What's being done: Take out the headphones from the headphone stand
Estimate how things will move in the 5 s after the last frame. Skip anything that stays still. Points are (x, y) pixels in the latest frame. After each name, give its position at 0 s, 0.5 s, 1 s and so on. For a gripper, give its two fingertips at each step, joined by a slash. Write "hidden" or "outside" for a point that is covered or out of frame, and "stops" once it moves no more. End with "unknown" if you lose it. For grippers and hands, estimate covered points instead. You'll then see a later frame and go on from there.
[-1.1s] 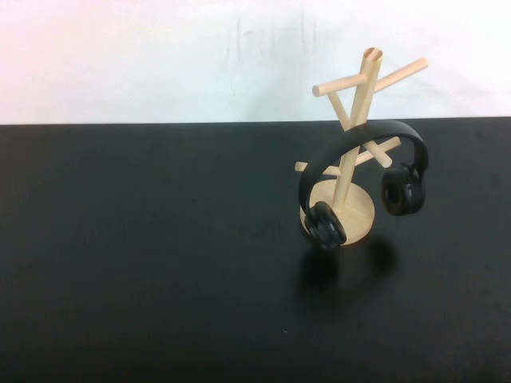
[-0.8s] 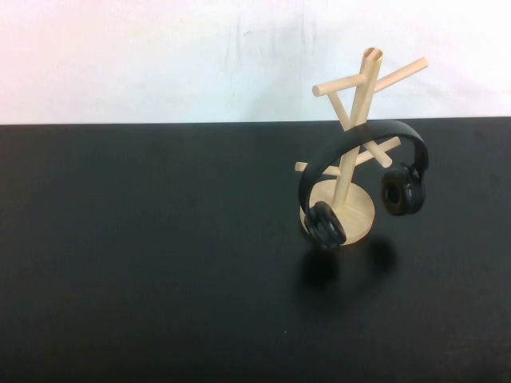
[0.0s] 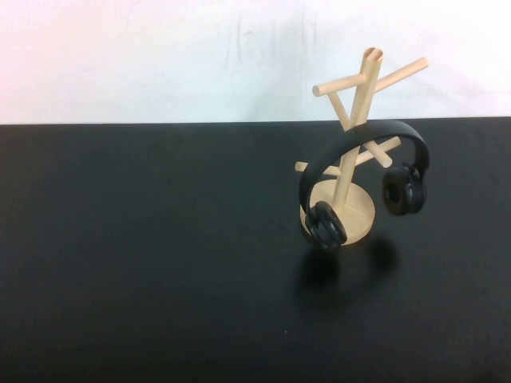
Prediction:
black headphones: (363, 184) (363, 184) (361, 184) (364, 184) (364, 184) (364, 183) (364, 183) (363, 183) (381, 184) (418, 214) (478, 252)
black robot gripper: outside outside outside outside outside (458, 191)/(467, 142) (431, 191)/(439, 147) (404, 191)/(412, 152) (416, 190)/(425, 168) (472, 214)/(481, 193) outside

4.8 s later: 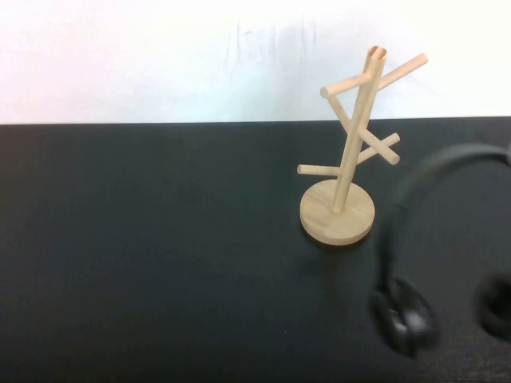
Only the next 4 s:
black headphones: (461, 250) (490, 254) (464, 249) (458, 244) stops

